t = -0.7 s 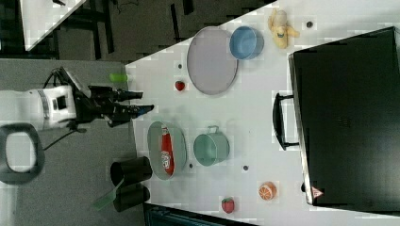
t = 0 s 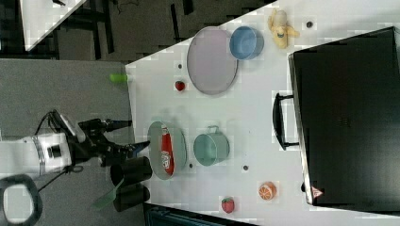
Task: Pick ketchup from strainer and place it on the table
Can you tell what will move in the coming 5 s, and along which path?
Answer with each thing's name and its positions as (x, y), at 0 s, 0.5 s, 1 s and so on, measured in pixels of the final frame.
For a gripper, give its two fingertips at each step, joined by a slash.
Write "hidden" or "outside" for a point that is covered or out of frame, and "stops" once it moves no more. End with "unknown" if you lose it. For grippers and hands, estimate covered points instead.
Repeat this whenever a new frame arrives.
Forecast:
red ketchup bottle: (167, 152) (167, 152) (167, 152) (167, 152) (167, 152) (167, 152) (157, 151) (145, 148) (139, 128) (133, 107) (168, 100)
black robot gripper: (150, 142)/(132, 123) (143, 147)/(129, 137) (136, 152)/(126, 151) (145, 156)/(139, 160) (157, 158)/(153, 160) (170, 159)/(166, 160) (164, 160)/(159, 162) (152, 159)/(145, 161) (146, 140)/(138, 141) (139, 122)/(131, 121) (175, 117)/(166, 116)

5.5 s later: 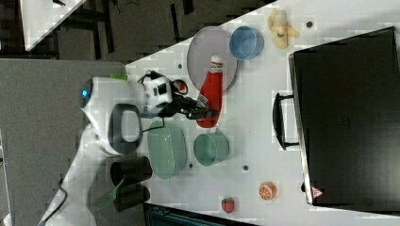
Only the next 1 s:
red ketchup bottle: (211, 95) (225, 108) (238, 120)
black robot gripper: (217, 114)/(208, 112) (225, 122)/(219, 121) (233, 130)/(229, 129)

